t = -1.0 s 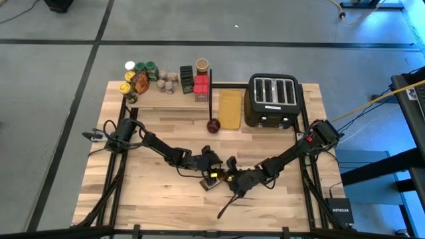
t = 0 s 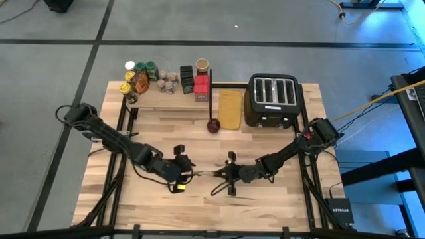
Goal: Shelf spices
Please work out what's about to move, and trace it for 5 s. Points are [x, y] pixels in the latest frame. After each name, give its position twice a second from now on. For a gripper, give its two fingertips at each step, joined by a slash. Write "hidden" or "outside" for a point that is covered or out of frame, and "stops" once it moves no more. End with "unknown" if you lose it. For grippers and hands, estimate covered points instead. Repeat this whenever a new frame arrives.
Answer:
orange spice packet: [205, 174] [202, 173] [200, 173] [170, 130] [153, 96] [151, 93] [149, 89] stops
robot's left gripper: [197, 165]/[197, 173] [195, 167]/[195, 175] [197, 172]/[197, 172] [165, 127]/[165, 127] [149, 91]/[150, 91] [147, 87]/[148, 87] [147, 83]/[148, 84] [140, 70]/[145, 73] [165, 90]/[166, 94] [183, 137]/[183, 137] [181, 139]/[181, 139]
robot's right gripper: [214, 174]/[214, 173] [211, 174]/[211, 172] [207, 176]/[208, 171] [208, 177]/[208, 169] [209, 171]/[210, 164] [209, 172]/[210, 164] [209, 172]/[210, 164] [209, 171]/[210, 164] [207, 172]/[208, 164] [217, 145]/[217, 143] [244, 140]/[244, 139]

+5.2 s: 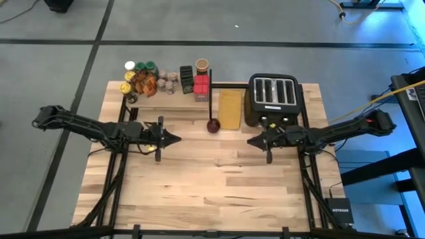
robot's left gripper: [182, 139]/[182, 139] [174, 139]/[174, 139] [166, 137]/[166, 137] stops
robot's right gripper: [247, 142]/[246, 141] [255, 140]/[255, 139] [260, 138]/[260, 137] [263, 134]/[263, 133] stops

